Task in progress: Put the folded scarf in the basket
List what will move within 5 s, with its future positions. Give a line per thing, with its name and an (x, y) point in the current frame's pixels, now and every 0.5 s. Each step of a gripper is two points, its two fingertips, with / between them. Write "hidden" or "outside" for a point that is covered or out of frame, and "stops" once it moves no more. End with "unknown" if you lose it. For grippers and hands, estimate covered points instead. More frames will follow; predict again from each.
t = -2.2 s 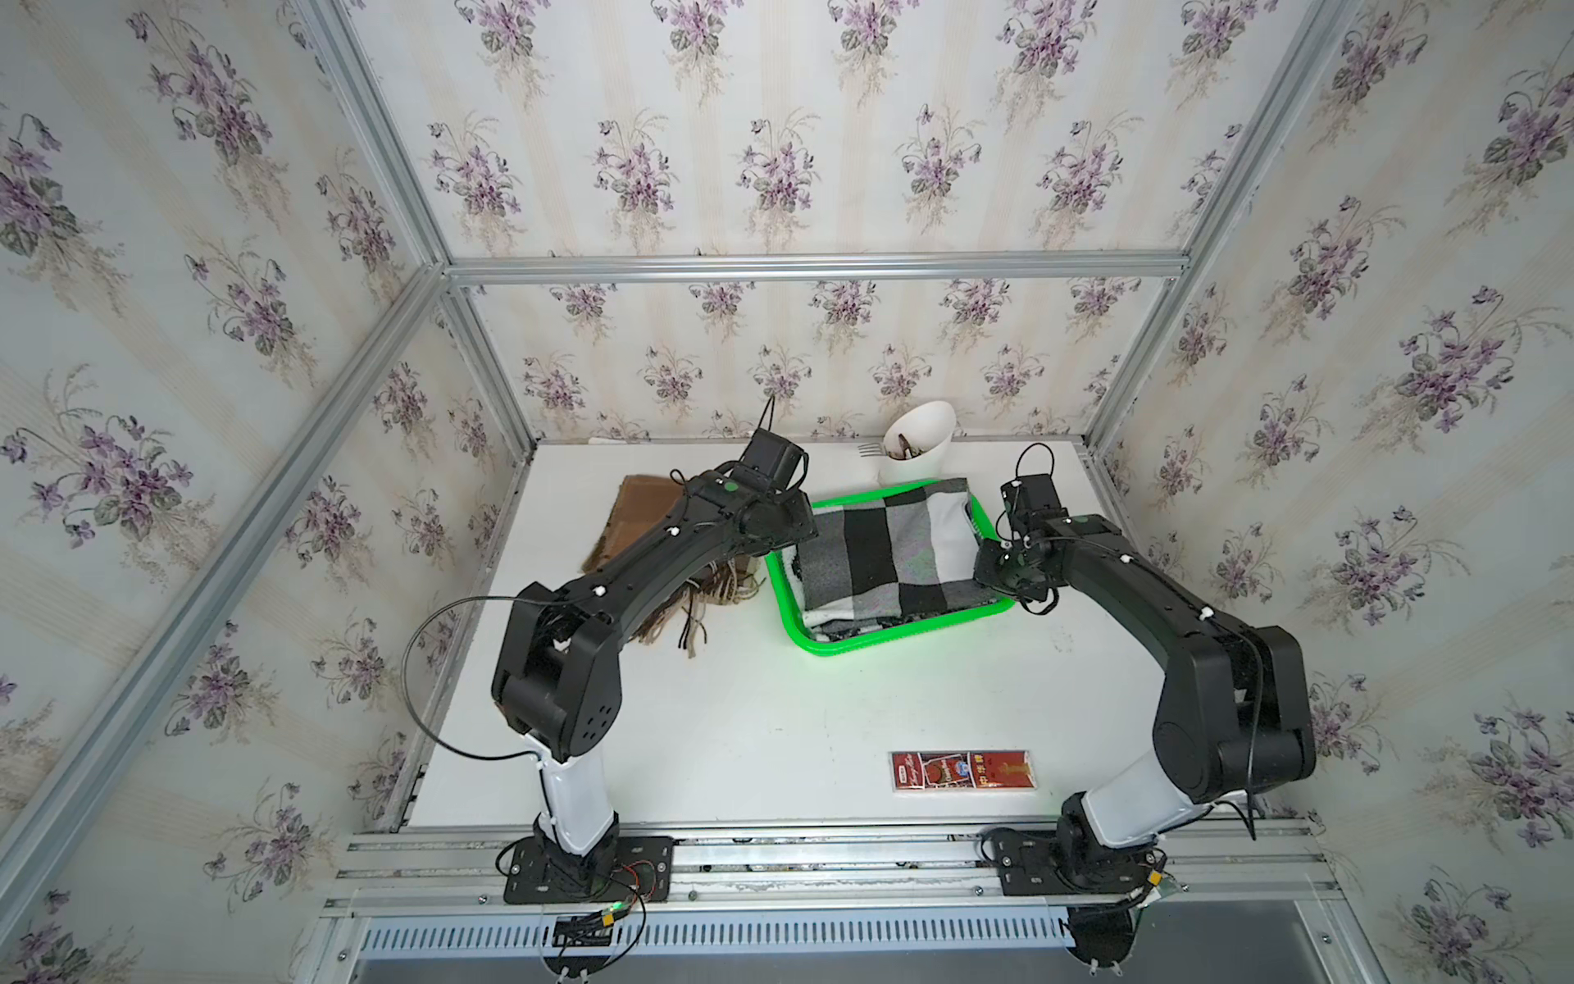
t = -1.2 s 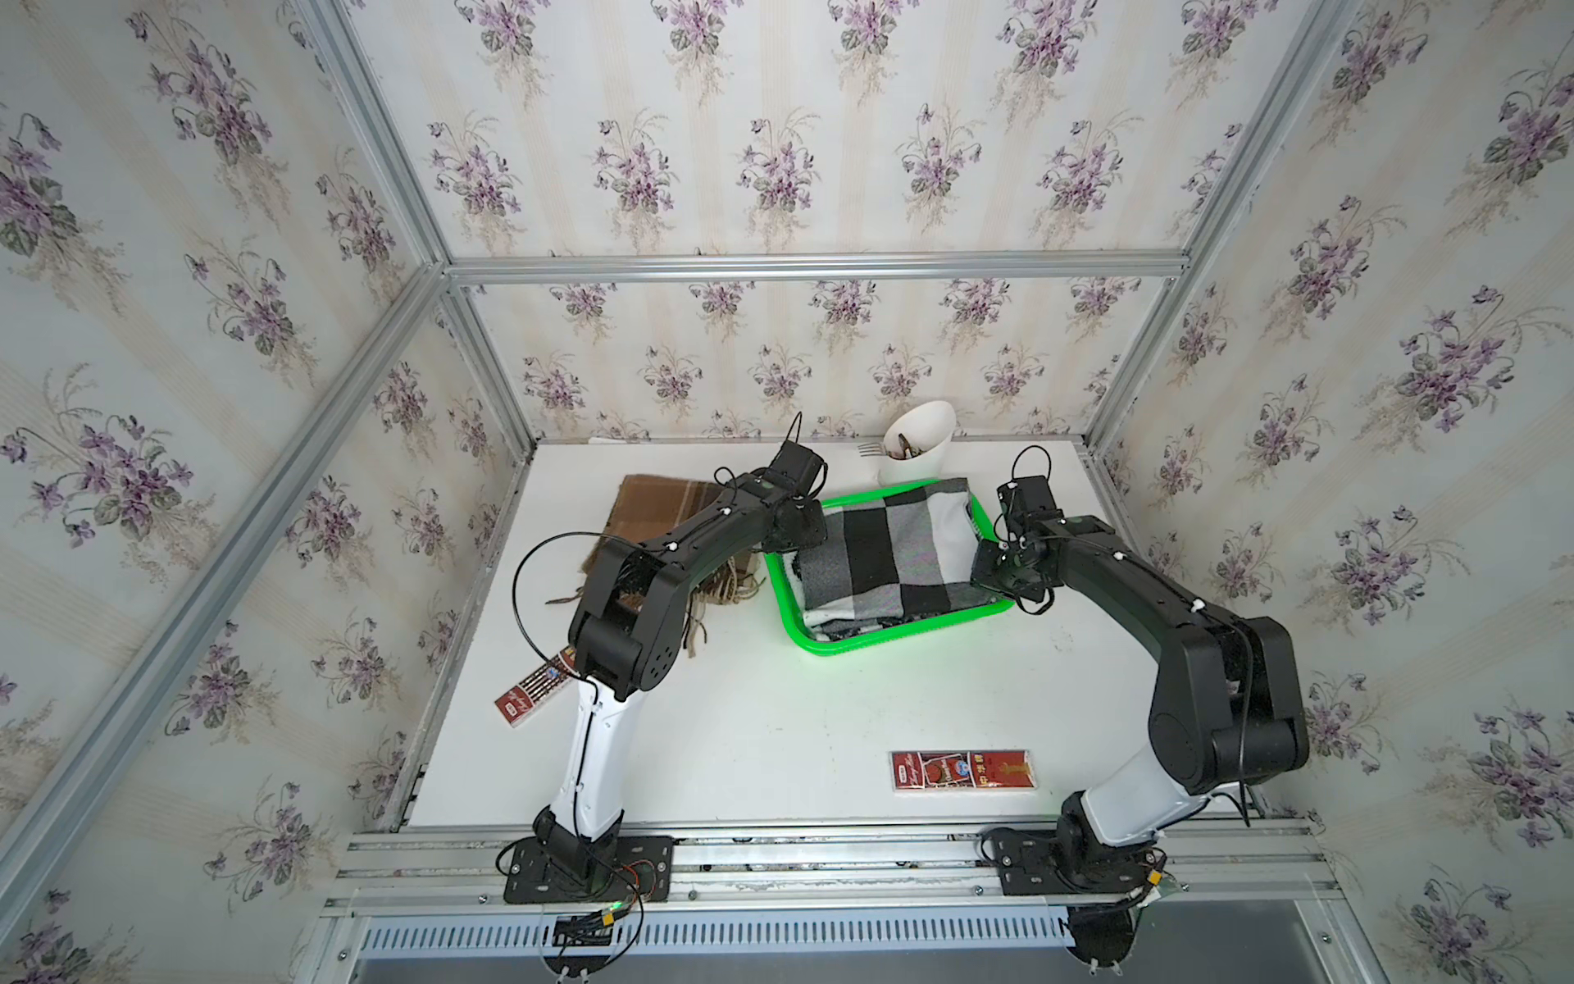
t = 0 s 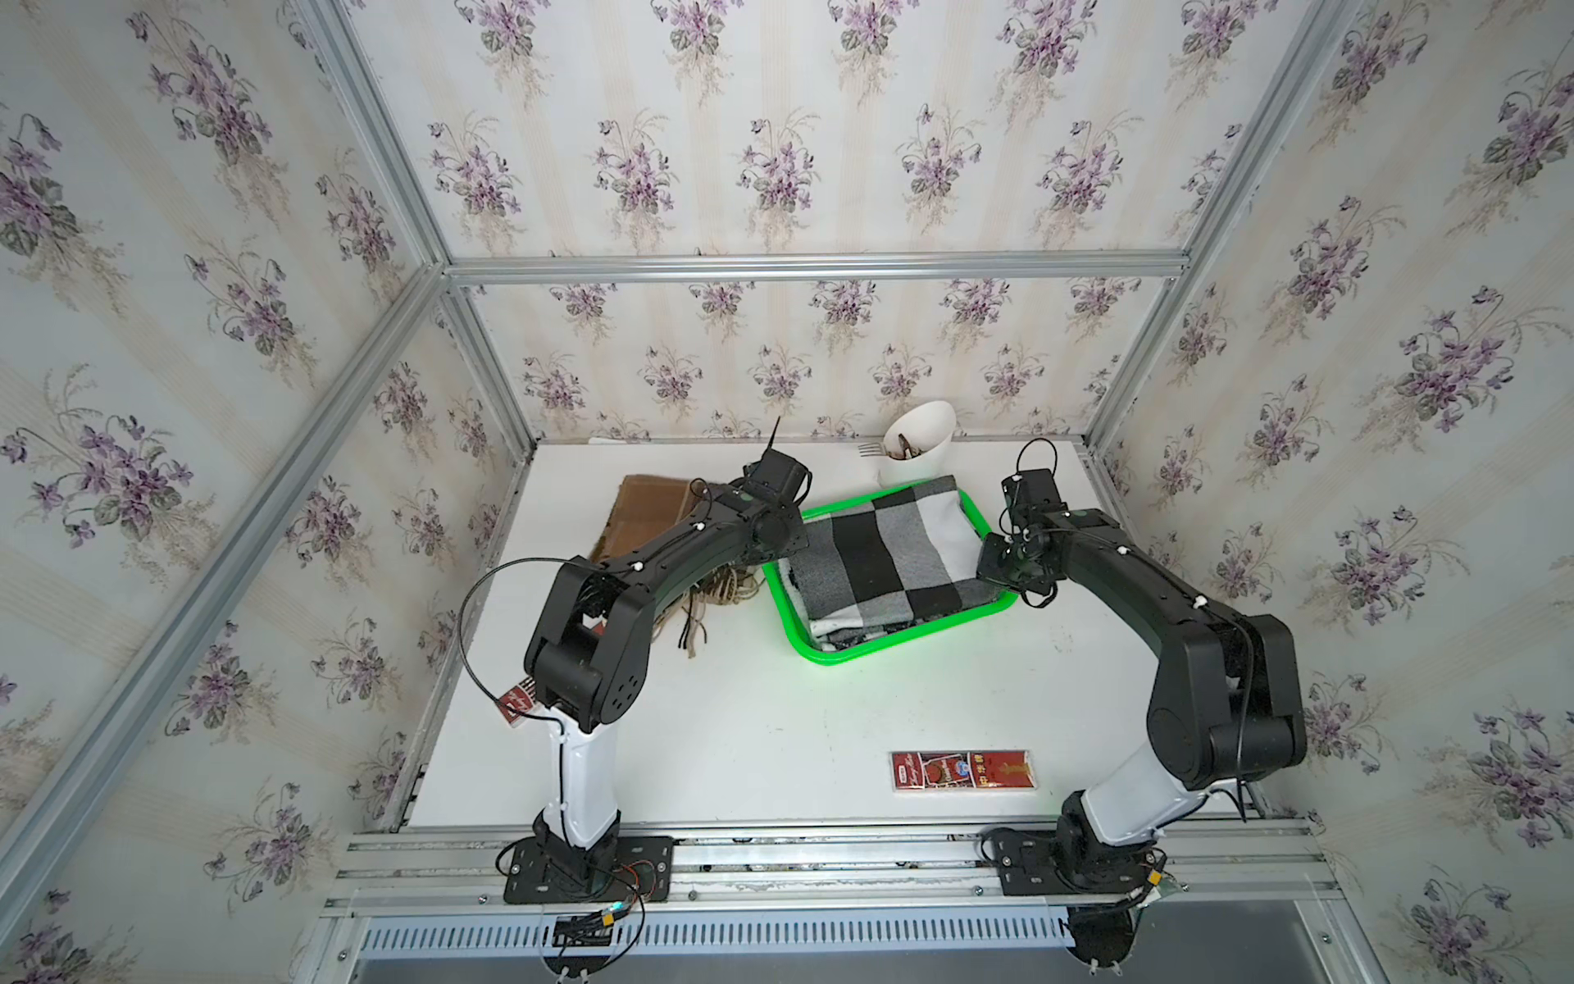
green plastic basket: (888, 571) (890, 571) (893, 571) (895, 571) (898, 568) (904, 567) (915, 563) (903, 579) (860, 640) (824, 679) (820, 681)
black and grey checked scarf: (890, 556) (892, 556) (894, 556) (895, 556) (898, 556) (900, 555) (908, 551) (899, 568) (860, 629) (826, 669) (821, 669)
robot's left gripper: (780, 543)/(785, 542) (715, 512)/(758, 494) (626, 575)/(656, 551) (625, 601)/(654, 573) (681, 579)/(709, 556) (741, 616)/(778, 599) (751, 595)/(792, 576) (792, 588)/(801, 584) (735, 650)/(741, 648) (683, 688)/(696, 684) (604, 622)/(652, 597)
robot's right gripper: (994, 576)/(997, 577) (977, 546)/(1002, 554) (786, 571)/(806, 569) (715, 598)/(733, 595) (736, 555)/(757, 554) (911, 496)/(934, 502) (918, 511)/(940, 516) (933, 506)/(956, 512) (934, 494)/(956, 501) (915, 503)/(938, 510) (793, 498)/(822, 503)

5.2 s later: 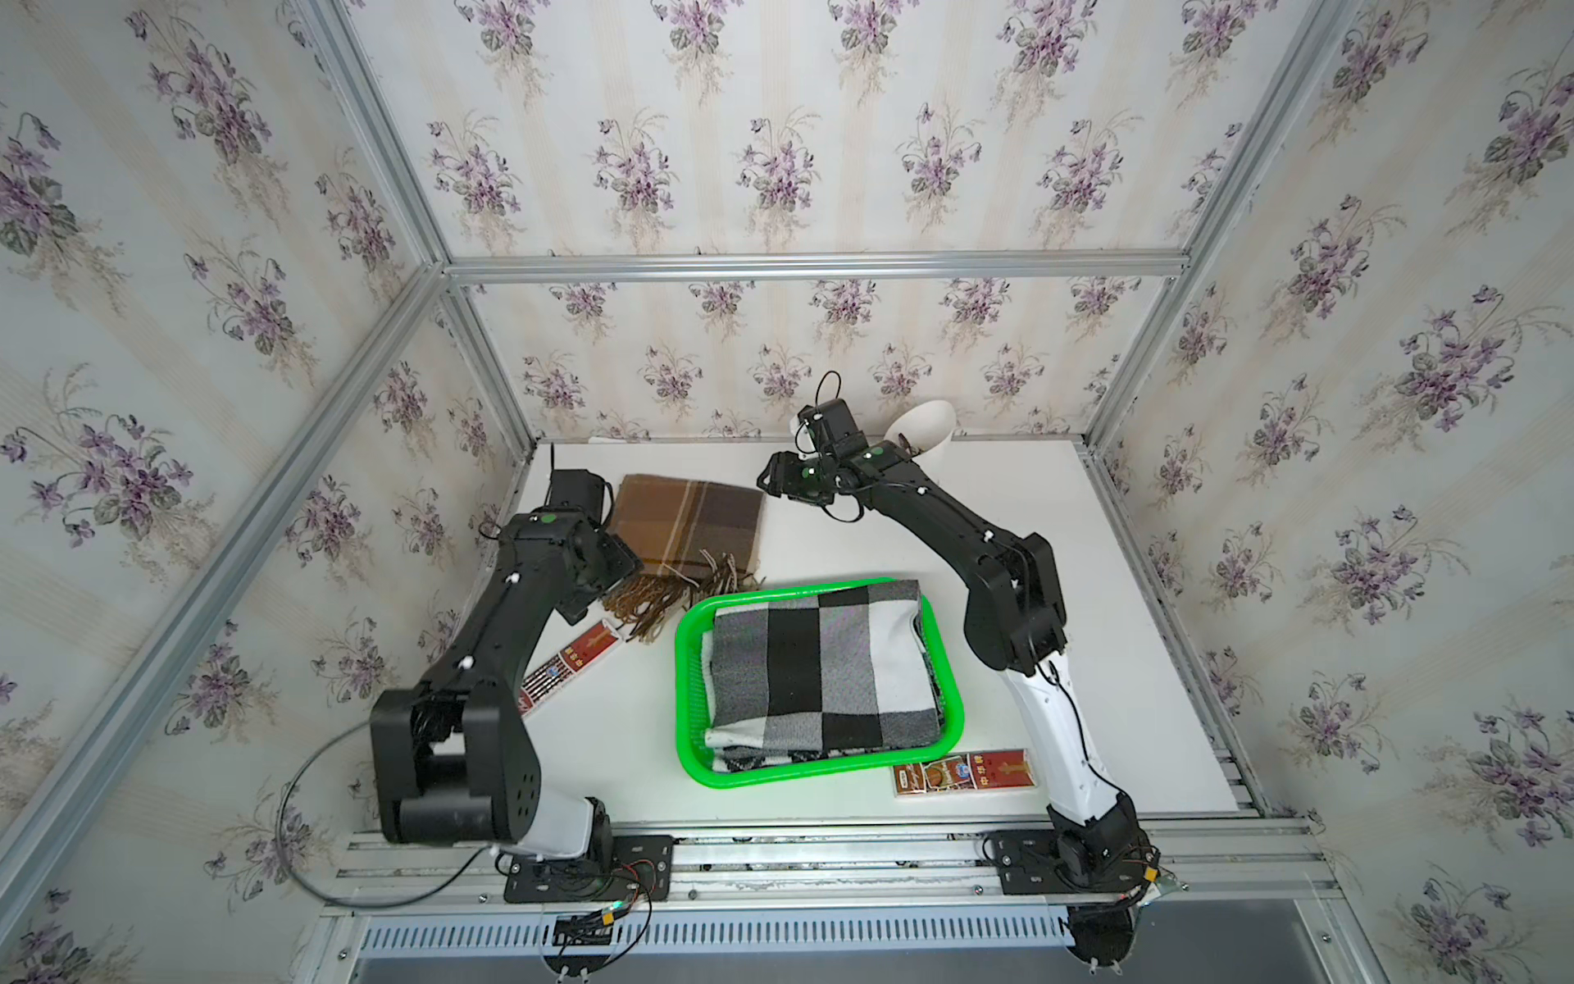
brown fringed scarf: (679, 541) (679, 541) (683, 540) (696, 536) (709, 525) (712, 509) (714, 480) (741, 490) (780, 556) (805, 624) (811, 659)
robot's left gripper: (587, 607)/(627, 573) (587, 586)/(619, 549) (598, 579)/(620, 554) (642, 566)/(651, 556) (654, 551)/(656, 548) (652, 522)/(653, 519) (651, 484)/(652, 481) (680, 471)/(682, 468) (727, 538)/(729, 535) (749, 627)/(751, 624) (743, 673)/(746, 671)
robot's right gripper: (757, 483)/(785, 489) (745, 508)/(769, 518) (740, 502)/(763, 513) (747, 501)/(766, 511) (761, 493)/(764, 494) (761, 470)/(763, 471) (764, 430)/(766, 432) (781, 432)/(784, 433) (833, 482)/(836, 483) (860, 562)/(864, 562) (867, 593)/(871, 594)

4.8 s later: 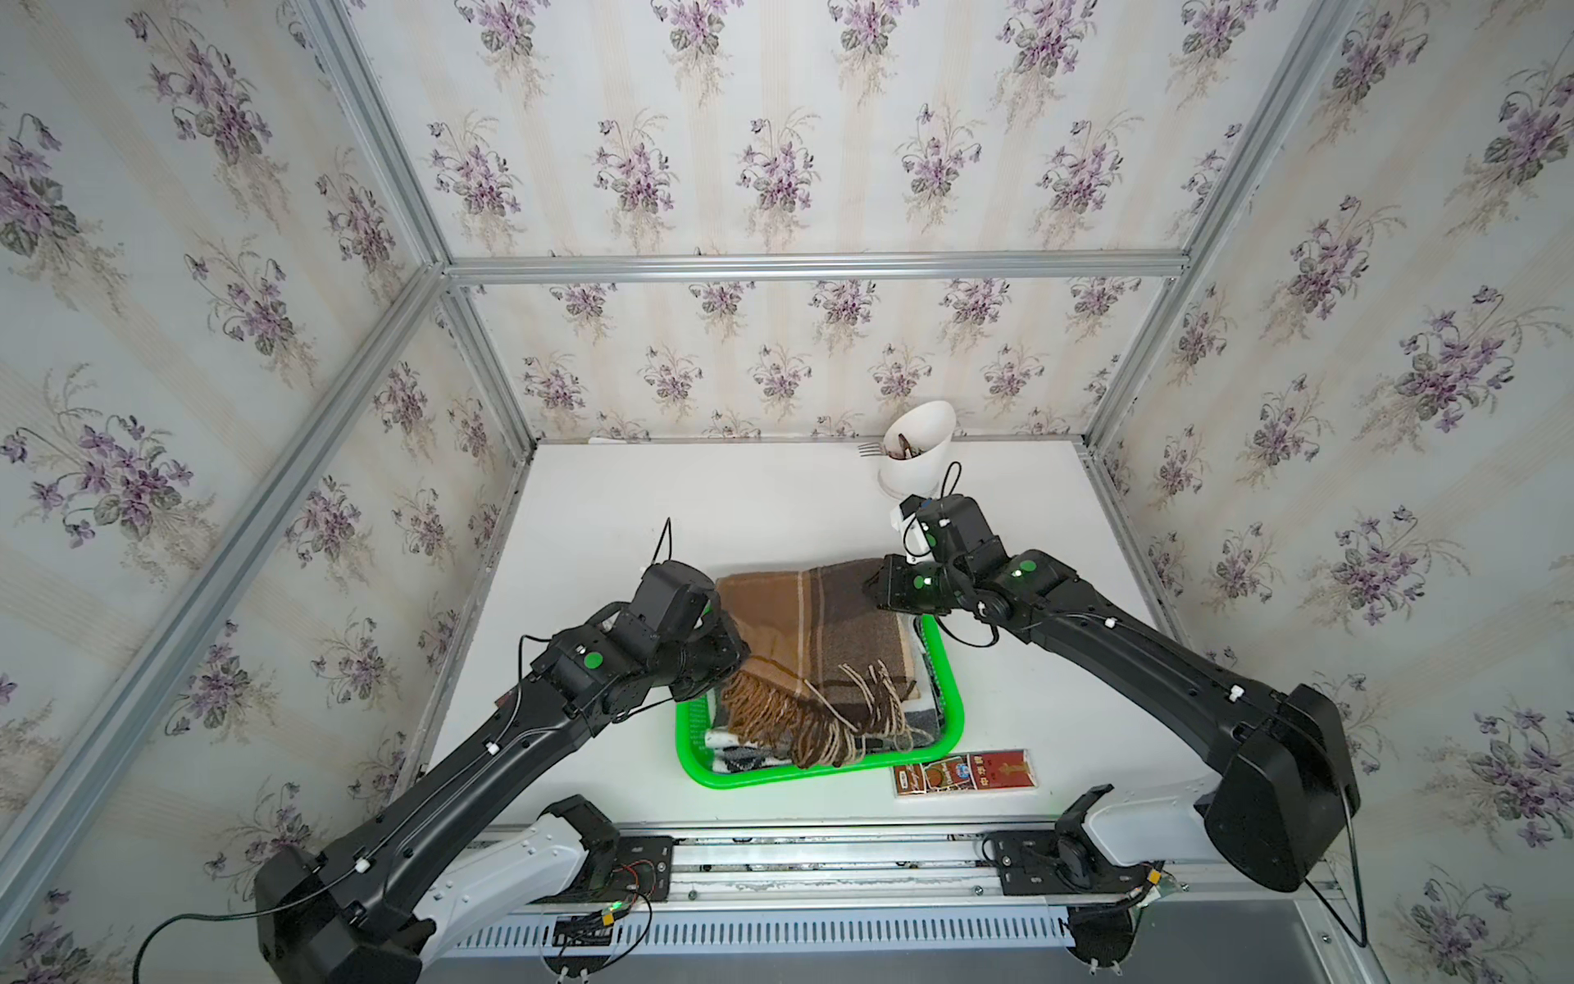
robot's left gripper: (745, 652)/(748, 649) (746, 692)/(749, 690) (745, 708)/(748, 706) (742, 721)/(745, 719) (679, 699)/(739, 665) (605, 580)/(686, 566) (552, 582)/(620, 564) (570, 598)/(631, 589) (586, 587)/(646, 585) (587, 572)/(647, 570) unknown
robot's right gripper: (865, 587)/(868, 588) (872, 605)/(876, 605) (876, 607)/(879, 607) (878, 615)/(882, 615) (867, 584)/(921, 593) (939, 495)/(1006, 511) (1024, 546)/(1088, 567) (1006, 569)/(1068, 580) (1005, 558)/(1067, 566) (1008, 557)/(1070, 567) unknown

